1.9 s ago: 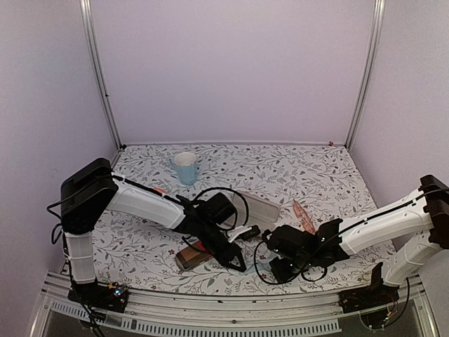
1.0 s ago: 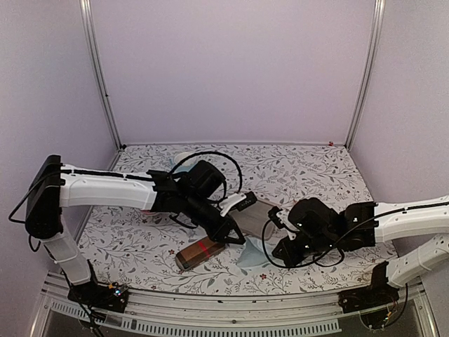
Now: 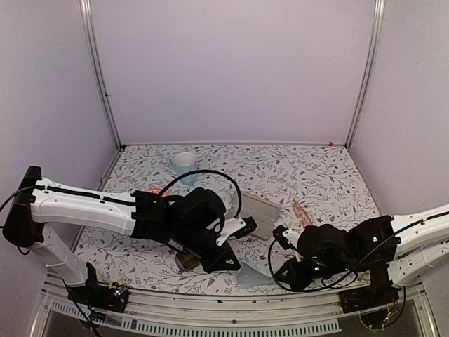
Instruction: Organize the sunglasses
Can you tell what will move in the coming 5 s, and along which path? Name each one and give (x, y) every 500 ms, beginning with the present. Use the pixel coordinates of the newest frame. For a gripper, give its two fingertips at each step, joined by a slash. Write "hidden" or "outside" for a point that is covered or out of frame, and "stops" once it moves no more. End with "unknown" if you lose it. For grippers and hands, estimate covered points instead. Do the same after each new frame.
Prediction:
light blue cleaning cloth: (256, 277) (264, 271) (271, 266) (274, 266) stops
robot's left gripper: (239, 269)/(239, 269) (246, 263)/(246, 263) (252, 248)/(252, 248) (252, 255)/(252, 255) (256, 265)/(256, 265) (255, 271)/(255, 271) (253, 276)/(253, 276) (249, 277)/(252, 283) (252, 263)/(255, 269) (249, 255)/(253, 260) (249, 259)/(253, 265)
robot's right gripper: (276, 276)/(276, 276) (287, 259)/(288, 259) (288, 248)/(289, 248) (288, 253)/(288, 253) (291, 261)/(292, 261) (293, 266)/(293, 265) (293, 270)/(295, 270) (293, 270)/(298, 269) (298, 267)/(304, 266) (293, 268)/(301, 267) (294, 272)/(301, 270)

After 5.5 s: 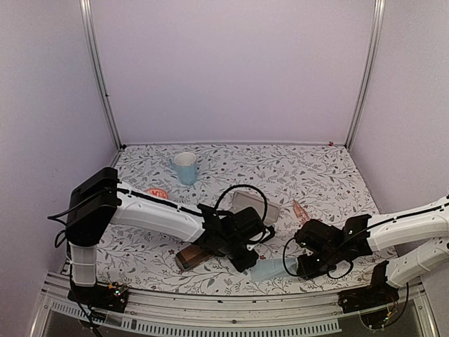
robot's right gripper: (298, 274)/(304, 272) (294, 263)/(300, 262) (289, 267)/(293, 266) (290, 272)/(294, 271) (292, 270)/(300, 268) (293, 252)/(303, 251) (291, 257)/(299, 255) (289, 258)/(297, 257) (289, 260)/(295, 259) (292, 257)/(300, 256) (292, 256)/(298, 255)

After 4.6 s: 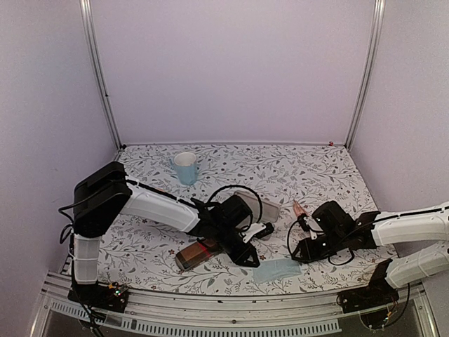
light blue cleaning cloth: (276, 270) (276, 270) (276, 270) (275, 268) (267, 258) (252, 242) (247, 230) (246, 225) stops
robot's left gripper: (256, 264)/(257, 265) (256, 264)/(257, 265) (257, 264)/(257, 264) (257, 264)/(257, 264) (249, 252)/(249, 252) (235, 236)/(235, 236) (232, 218)/(232, 218) (234, 211)/(234, 211) stops
robot's right gripper: (292, 257)/(301, 255) (292, 257)/(298, 256) (293, 257)/(296, 257) (293, 255)/(293, 255) (285, 244)/(285, 244) (270, 232)/(270, 232) (264, 225)/(265, 225) (264, 220)/(264, 220) stops

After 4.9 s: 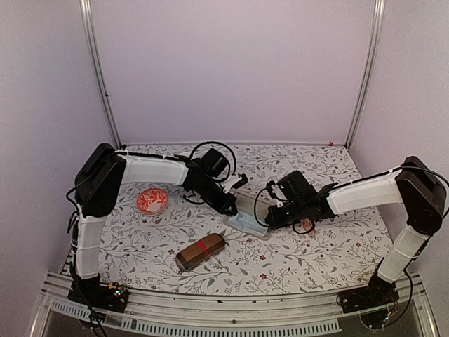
robot's left gripper: (235, 213)/(235, 213) (235, 213)/(235, 213) (235, 212)/(235, 212) (235, 212)/(235, 212) (235, 213)/(235, 213) (235, 213)/(236, 213) (234, 210)/(238, 212) (233, 212)/(238, 215) (238, 220)/(242, 222) (238, 224)/(241, 226) (240, 219)/(244, 222)
robot's right gripper: (267, 220)/(267, 220) (267, 219)/(268, 219) (268, 219)/(268, 219) (268, 219)/(269, 219) (268, 219)/(269, 219) (267, 218)/(270, 218) (265, 216)/(269, 216) (256, 226)/(258, 225) (256, 232)/(257, 231) (257, 235)/(260, 234) (258, 231)/(262, 230)

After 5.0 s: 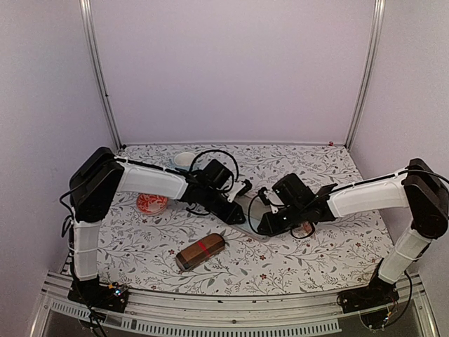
pink sunglasses: (304, 218) (304, 218) (304, 218) (304, 218) (304, 218) (304, 218) (303, 214) (291, 202) (259, 214) (248, 218) (247, 220)
robot's left gripper: (240, 219)/(244, 222) (231, 208)/(237, 212) (220, 198)/(231, 204) (221, 197)/(232, 202) (222, 197)/(233, 203) (222, 198)/(233, 204) (222, 198)/(234, 204) (226, 192)/(236, 197) (225, 185)/(232, 193) (205, 181)/(215, 187) (205, 181)/(215, 187)
robot's right gripper: (258, 230)/(262, 229) (278, 219)/(287, 217) (310, 199)/(321, 201) (304, 210)/(313, 213) (304, 212)/(310, 214) (305, 214)/(308, 215) (305, 215)/(306, 216) (293, 198)/(294, 198) (258, 214)/(258, 213) (248, 214)/(248, 214) (250, 217)/(251, 216)

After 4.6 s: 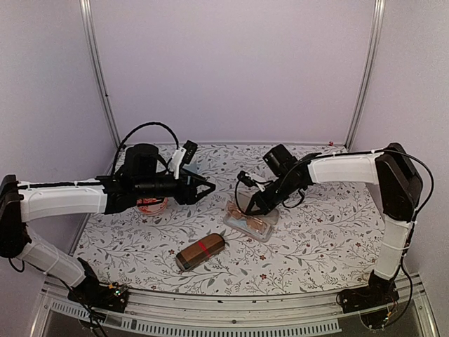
robot's right gripper: (247, 214)/(248, 213) (250, 217)/(251, 217) (250, 220)/(251, 220) (250, 221)/(251, 220) (248, 222)/(251, 219) (251, 222)/(254, 220) (252, 219)/(256, 216) (255, 216)/(259, 212) (249, 214)/(257, 207) (248, 222)/(255, 216) (248, 222)/(252, 218)

